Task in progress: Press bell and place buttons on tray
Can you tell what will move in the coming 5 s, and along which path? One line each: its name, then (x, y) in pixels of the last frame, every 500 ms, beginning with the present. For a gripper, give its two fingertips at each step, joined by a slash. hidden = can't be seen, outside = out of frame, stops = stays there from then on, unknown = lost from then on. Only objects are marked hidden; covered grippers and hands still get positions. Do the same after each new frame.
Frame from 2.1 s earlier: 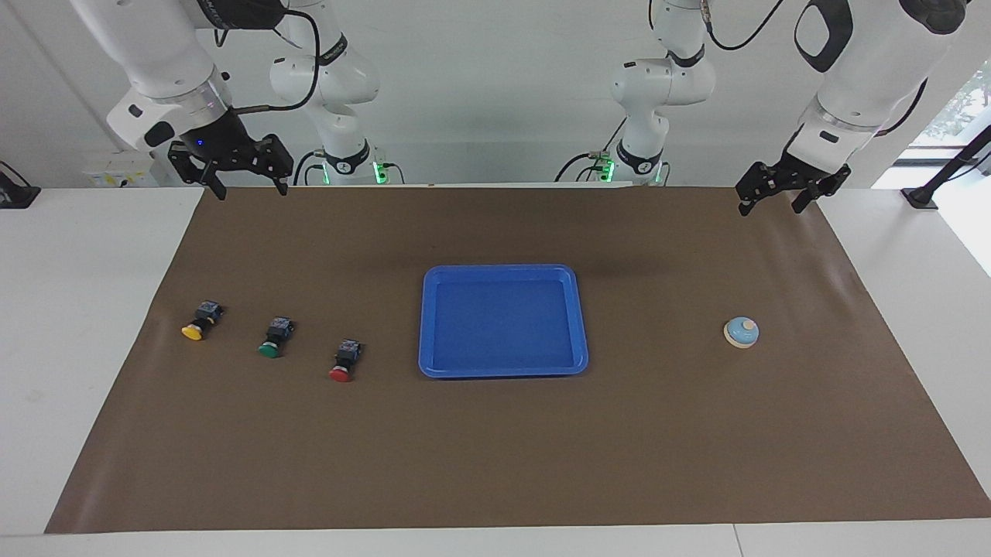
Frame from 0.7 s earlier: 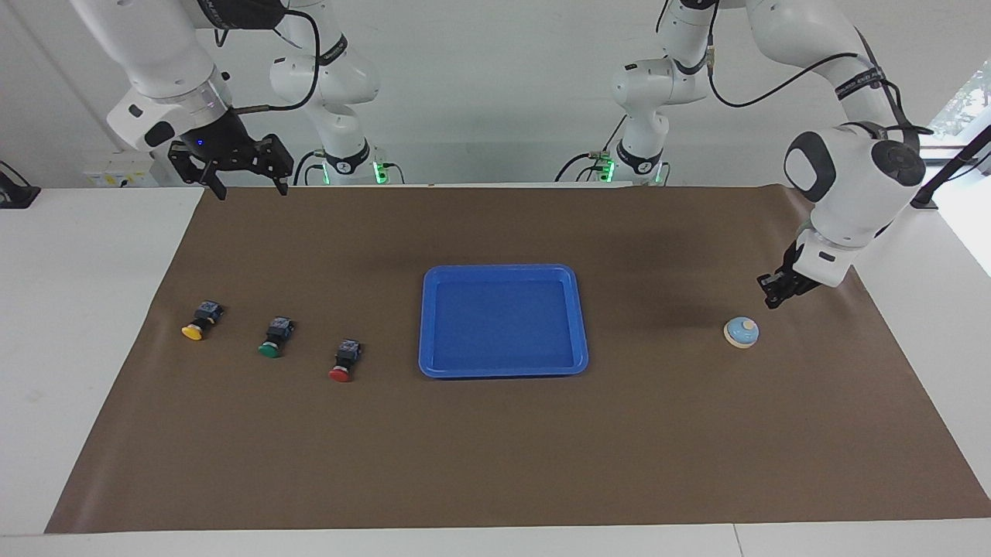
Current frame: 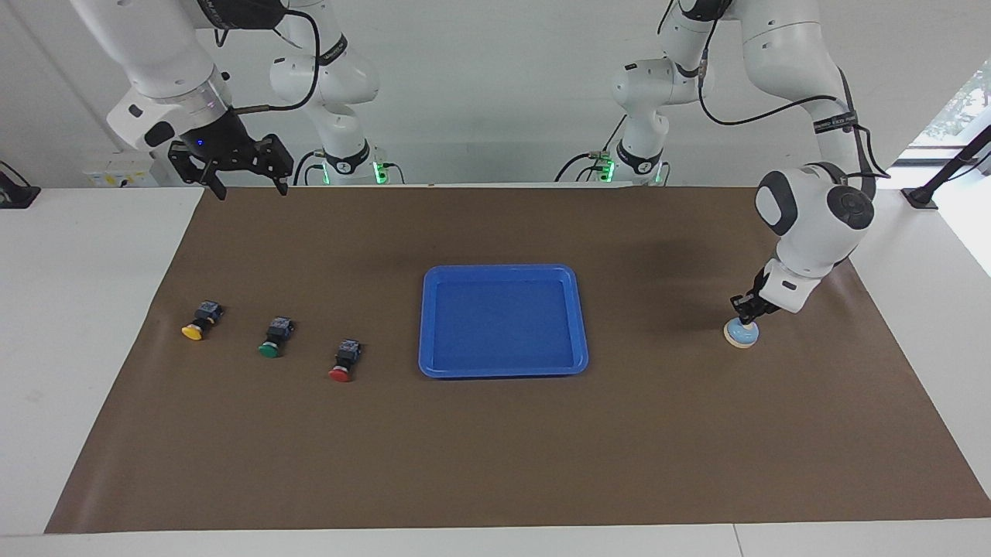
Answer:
robot's left gripper: (749, 323)/(750, 323) (748, 316)/(749, 316) (763, 274)/(764, 274) (754, 235)/(777, 233) (734, 210)/(782, 207) stops
robot's right gripper: (224, 194)/(281, 190) (224, 194)/(281, 190) (224, 194)/(281, 190) (221, 193)/(279, 190) (220, 191)/(277, 188) (221, 191)/(277, 188) (260, 238)/(311, 238) (309, 302)/(353, 303) (320, 331)/(361, 332) (322, 346)/(362, 347) (334, 351)/(352, 352)

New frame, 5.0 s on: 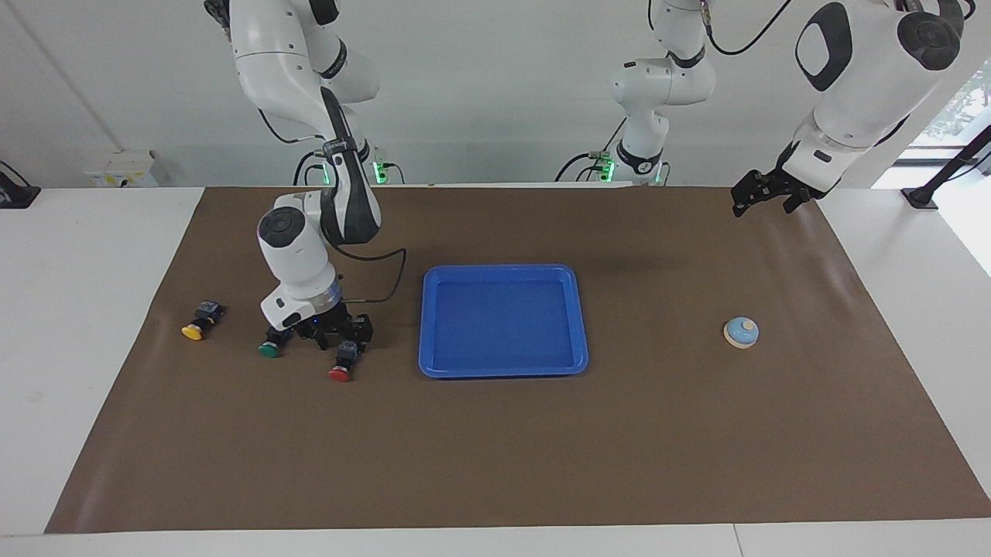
red push button: (345, 360) (382, 348) (419, 336) (454, 325) stops
robot's right gripper: (332, 350)/(353, 352) (336, 352)/(355, 354) (409, 320)/(428, 322) (447, 314)/(465, 316) (447, 315)/(465, 317) (435, 311)/(470, 315) (351, 301)/(396, 310) (255, 318)/(299, 323) (245, 324)/(287, 328) (254, 328)/(289, 331) (274, 334)/(292, 335)

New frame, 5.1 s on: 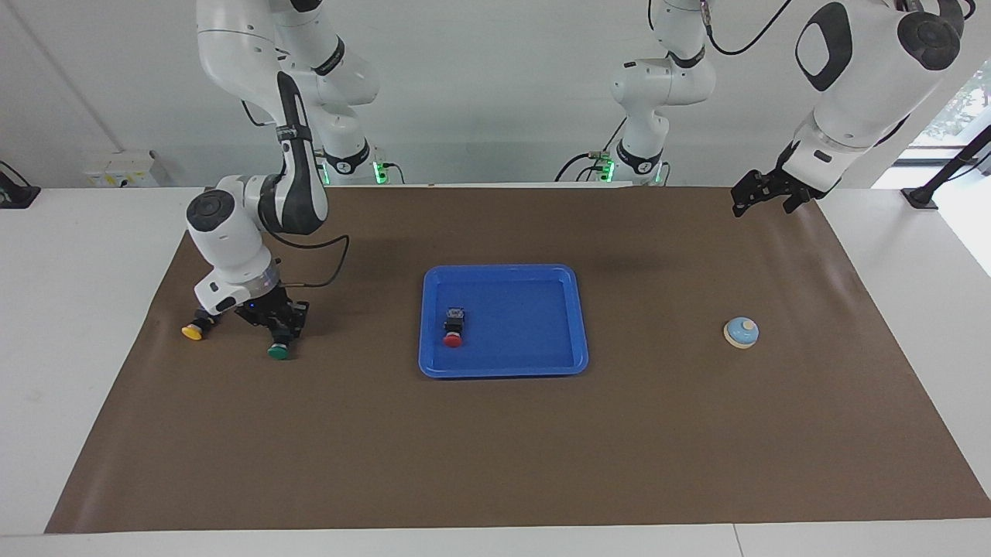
green push button: (282, 339) (353, 323) (468, 303) (485, 313) (492, 325) stops
robot's right gripper: (277, 334)/(295, 335) (345, 316)/(364, 319) (460, 297)/(479, 299) (488, 317)/(506, 318) (482, 318)/(503, 320) (424, 313)/(467, 323) (284, 307)/(331, 316) (176, 315)/(222, 317) (169, 308)/(213, 310) (179, 312)/(222, 313) (196, 317)/(215, 318)

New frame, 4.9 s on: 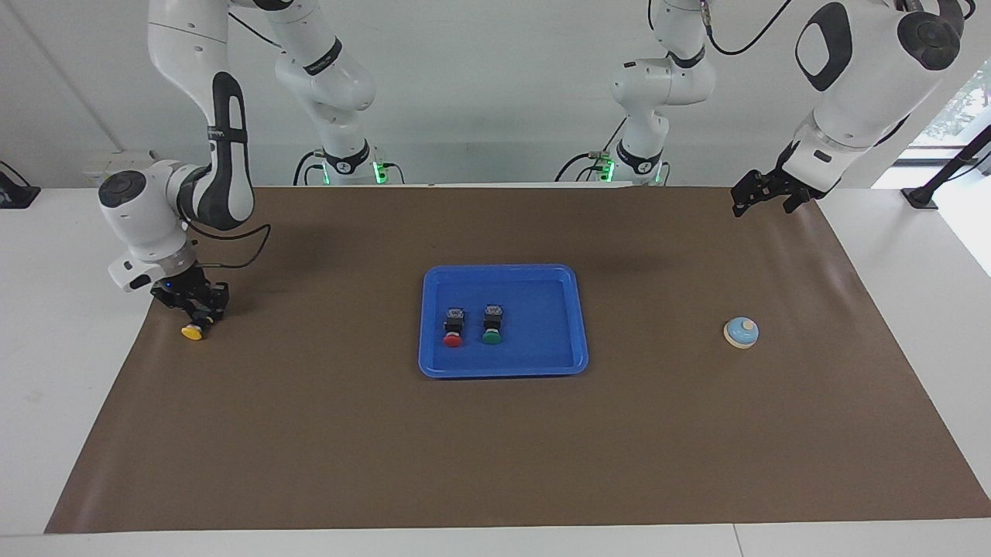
yellow push button: (200, 320) (209, 321) (303, 315) (442, 293) (509, 305) (528, 317) stops
robot's right gripper: (193, 316)/(216, 317) (208, 322)/(228, 321) (311, 306)/(331, 309) (438, 285)/(458, 288) (517, 300)/(536, 301) (520, 314)/(538, 314) (510, 310)/(540, 311) (403, 299)/(450, 309) (318, 286)/(369, 291) (255, 236)/(310, 236) (243, 201)/(297, 202)

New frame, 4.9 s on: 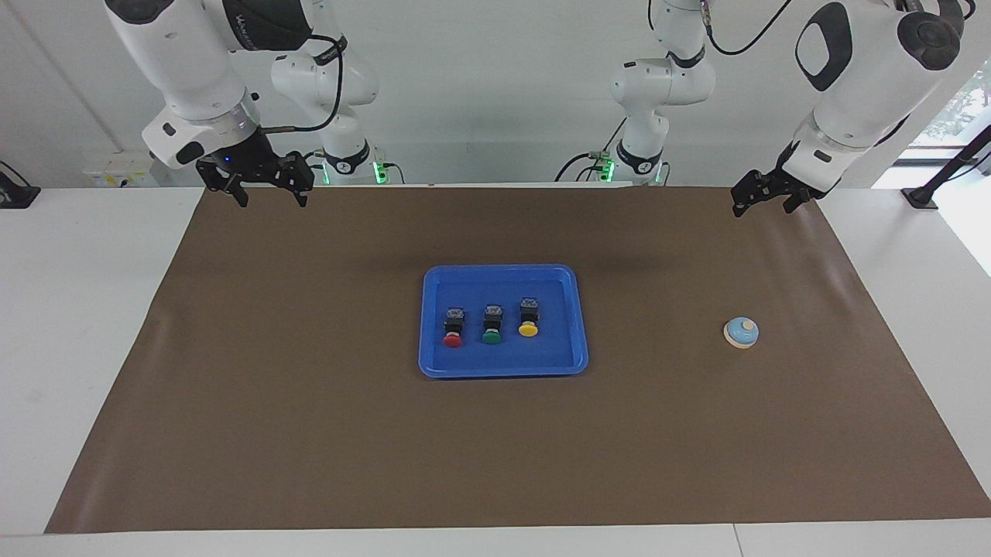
robot's left gripper: (742, 211)/(789, 207) (742, 211)/(789, 207) (742, 211)/(789, 207) (742, 211)/(789, 207) (742, 211)/(789, 207) (742, 211)/(789, 207) (741, 211)/(788, 207) (773, 230)/(788, 228) (772, 305)/(772, 305) (756, 323)/(757, 322) (751, 324)/(751, 324)
robot's right gripper: (246, 201)/(300, 202) (230, 202)/(284, 204) (225, 203)/(279, 204) (224, 202)/(278, 204) (219, 202)/(272, 204) (205, 194)/(261, 196) stops

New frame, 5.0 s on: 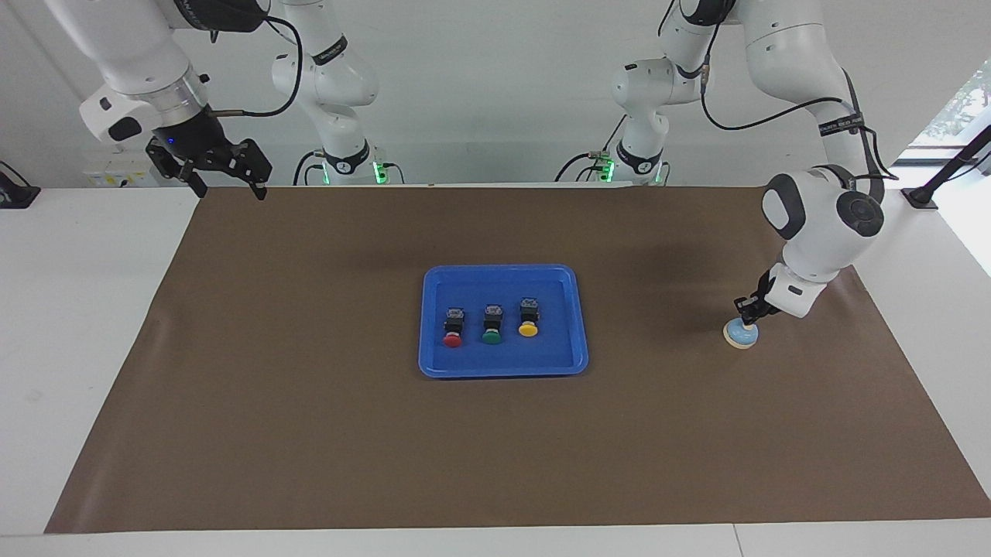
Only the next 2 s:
robot's left gripper: (751, 323)/(751, 323) (770, 276)/(774, 275) (762, 224)/(804, 219) (749, 220)/(795, 215) (747, 217)/(795, 213)

